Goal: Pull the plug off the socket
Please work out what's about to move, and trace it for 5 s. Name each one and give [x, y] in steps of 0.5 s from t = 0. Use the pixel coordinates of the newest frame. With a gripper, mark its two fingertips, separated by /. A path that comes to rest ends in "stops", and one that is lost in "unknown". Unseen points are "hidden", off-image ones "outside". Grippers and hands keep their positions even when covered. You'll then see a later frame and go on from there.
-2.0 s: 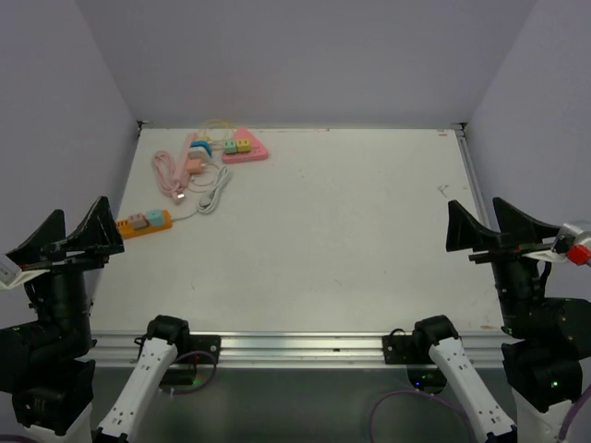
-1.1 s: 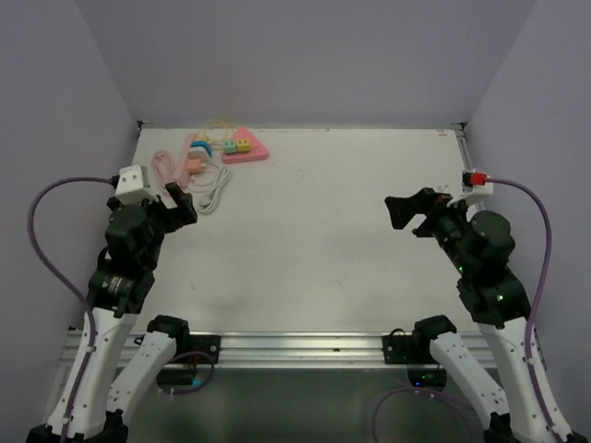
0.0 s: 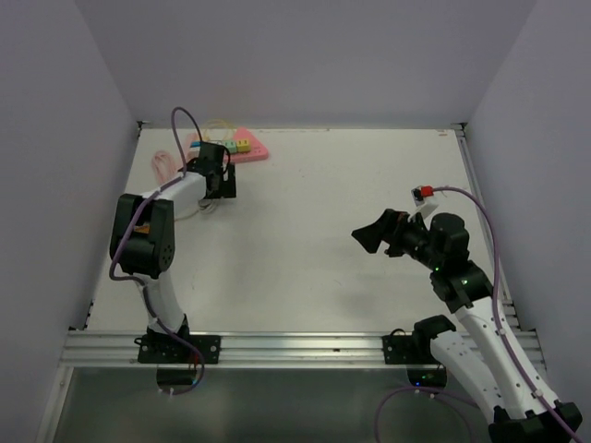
orange power strip: [143, 224] [143, 224] hidden [299, 236] [306, 241] [307, 242] stops
bundled white cord: [213, 191] [213, 191] [262, 199] [349, 269] [371, 291] stops
teal plug: hidden hidden hidden [306, 244] hidden [313, 251] stops
robot's left gripper: [198, 195]/[227, 194] [208, 200]/[219, 199] [251, 215]/[262, 216] [343, 263]/[352, 269] [356, 277]/[378, 296] [321, 207]/[351, 215] [247, 231]/[273, 224] [263, 230]/[282, 223] [280, 226]/[293, 221] [288, 229]/[298, 225] [291, 228]/[299, 225]
robot's right gripper: [353, 232]/[376, 232] [350, 233]/[372, 235] [352, 235]/[373, 236] [368, 233]/[394, 232] [395, 221]/[428, 218] [405, 216]/[441, 208] [356, 222]/[387, 218] [311, 240]/[336, 231] [299, 234]/[316, 227] [301, 235]/[310, 231] [303, 233]/[311, 230]

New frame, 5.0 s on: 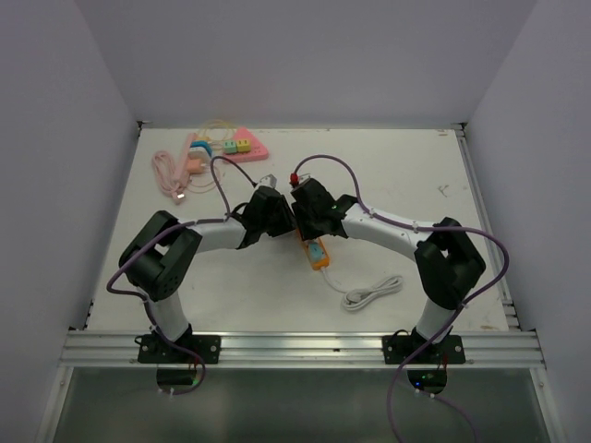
dusty pink plug: hidden hidden [354, 206] [370, 201] [379, 200] [383, 201] hidden hidden [383, 201] stops
robot's left gripper: [291, 228]/[299, 225] [294, 228]/[301, 225] [292, 228]/[301, 225] [292, 228]/[301, 225] [292, 229]/[301, 225] [291, 230]/[301, 226] [289, 232]/[300, 229] [287, 236]/[299, 232] [287, 236]/[299, 232] [286, 240]/[300, 235] [288, 251]/[306, 246]
robot's right gripper: [303, 233]/[311, 230] [303, 221]/[311, 219] [345, 200]/[353, 200] [381, 192]/[387, 196] [380, 189]/[389, 198] [385, 187]/[403, 204] [353, 199]/[381, 204] [313, 243]/[339, 238] [307, 263]/[329, 256] [312, 263]/[319, 261] [311, 261]/[319, 258]

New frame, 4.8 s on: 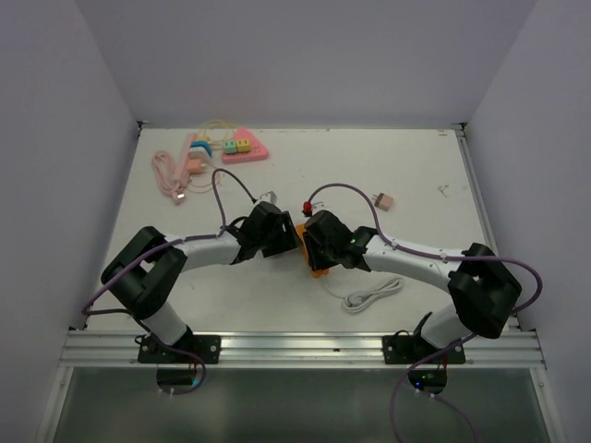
bundled white cord: [372, 294] [372, 294] [372, 294] [372, 294] [372, 294] [372, 294] [372, 294] [372, 294] [372, 294] [366, 291] [348, 272]
teal plug: hidden hidden hidden hidden [410, 216] [398, 209] stops
robot's left gripper: [284, 249]/[302, 243] [301, 251]/[311, 248] [309, 249]/[316, 247] [311, 248]/[317, 246] [311, 248]/[317, 246] [310, 248]/[318, 245] [304, 251]/[320, 246] [284, 254]/[311, 248] [250, 224]/[279, 218] [218, 197]/[248, 191] [202, 207]/[232, 202]
robot's right gripper: [311, 262]/[319, 259] [310, 260]/[319, 257] [315, 256]/[324, 253] [342, 219]/[351, 218] [410, 210]/[417, 215] [397, 204]/[401, 210] [396, 199]/[406, 215] [399, 206]/[421, 226] [388, 260]/[415, 279] [364, 272]/[385, 284] [318, 239]/[346, 246]

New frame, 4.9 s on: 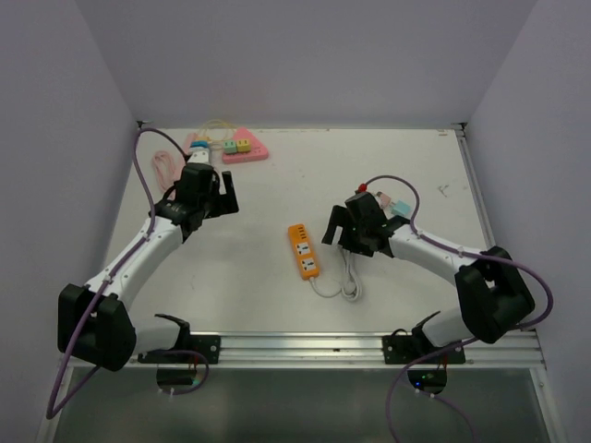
orange power strip: [304, 251] [285, 269] [285, 269] [267, 265] [293, 219] [320, 184] [328, 176] stops
bundled white cord: [349, 272] [339, 269] [340, 270] [328, 251] [356, 194] [388, 169] [401, 172] stops
long pink power strip: [185, 162] [185, 162] [185, 162] [185, 162] [185, 162] [185, 162] [185, 162] [185, 162] [185, 162] [184, 162] [186, 179]
salmon charger with thin cable: hidden hidden hidden hidden hidden [195, 166] [195, 166] [195, 166] [195, 166] [195, 166] [198, 183]
blue and white adapter: [200, 150] [200, 150] [200, 150] [200, 150] [200, 150] [200, 150] [200, 150] [200, 150] [200, 150] [199, 150] [200, 166]
robot's left gripper: [203, 207]/[234, 202] [202, 209]/[232, 203] [202, 210]/[232, 204] [200, 211]/[231, 205] [194, 212]/[224, 205] [190, 213]/[220, 205] [187, 213]/[217, 204] [181, 189]/[209, 178] [166, 164]/[188, 156] [176, 162]/[189, 158] [181, 172]/[188, 169]
robot's right gripper: [323, 241]/[351, 249] [304, 241]/[334, 241] [318, 263]/[345, 255] [323, 247]/[326, 246] [339, 164]/[344, 164] [402, 163]/[405, 166] [404, 148]/[424, 169] [365, 174]/[392, 188] [357, 212]/[383, 217] [354, 224]/[379, 227] [353, 225]/[379, 228]

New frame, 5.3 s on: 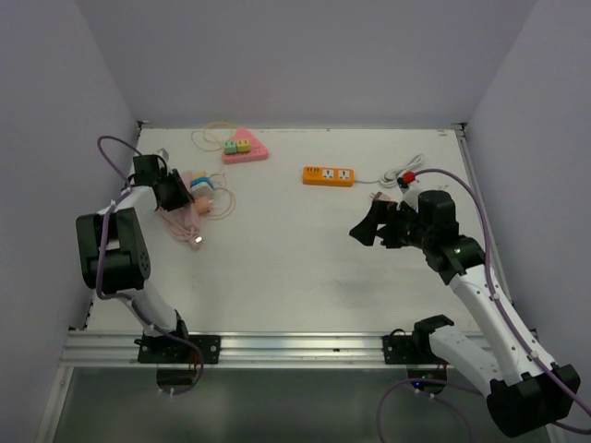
long pink power strip: [189, 202] [236, 240] [248, 250] [249, 251] [249, 251] [250, 251] [252, 251] [253, 251] [255, 251] stops
salmon charger with thin cable: [202, 205] [250, 246] [261, 254] [263, 256] [262, 256] [263, 256] [265, 257] [267, 257] [269, 258] stops
blue and white adapter: [202, 186] [251, 225] [262, 235] [264, 236] [264, 236] [266, 237] [268, 237] stops
robot's left gripper: [187, 203]/[194, 200] [234, 244]/[242, 241] [239, 257]/[257, 250] [242, 259]/[260, 257] [241, 270]/[257, 268] [243, 271]/[258, 269] [250, 270]/[259, 269] [253, 271]/[261, 270] [255, 272]/[263, 270] stops
robot's right gripper: [351, 232]/[376, 232] [348, 245]/[371, 243] [342, 255]/[365, 253] [328, 264]/[350, 260] [307, 274]/[330, 269] [299, 273]/[322, 270] [290, 269]/[313, 269] [279, 261]/[297, 265] [261, 251]/[277, 255] [262, 258]/[269, 260] [267, 259]/[273, 261]

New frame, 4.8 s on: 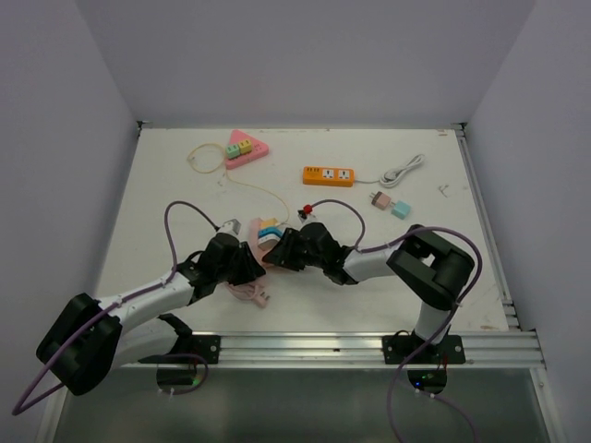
long pink power strip: [256, 253] [260, 254] [244, 253] [243, 253] [244, 253] [245, 253] [246, 253] [247, 253] [248, 253] [250, 253] [253, 257]
salmon charger with thin cable: [271, 260] [279, 258] [292, 235] [318, 213] [351, 216] [373, 222] [372, 229] [372, 230] [372, 231] [372, 231] hidden
blue and white adapter: [270, 238] [273, 238] [257, 235] [256, 236] [257, 236] [258, 237] [259, 237] [260, 238] [261, 238] [264, 239] [269, 244]
robot's left gripper: [255, 273]/[263, 271] [262, 273]/[269, 270] [248, 272]/[255, 269] [246, 272]/[254, 269] [245, 272]/[253, 269] [246, 272]/[254, 270] [247, 272]/[254, 270] [247, 273]/[255, 270] [242, 265]/[264, 259] [249, 260]/[257, 258] [254, 264]/[261, 262]
robot's right gripper: [264, 259]/[271, 261] [274, 256]/[280, 258] [286, 239]/[292, 241] [323, 203]/[331, 204] [349, 216]/[358, 217] [370, 219]/[377, 223] [367, 220]/[381, 231] [375, 211]/[395, 227] [369, 217]/[389, 231] [358, 224]/[377, 235] [299, 244]/[319, 251]

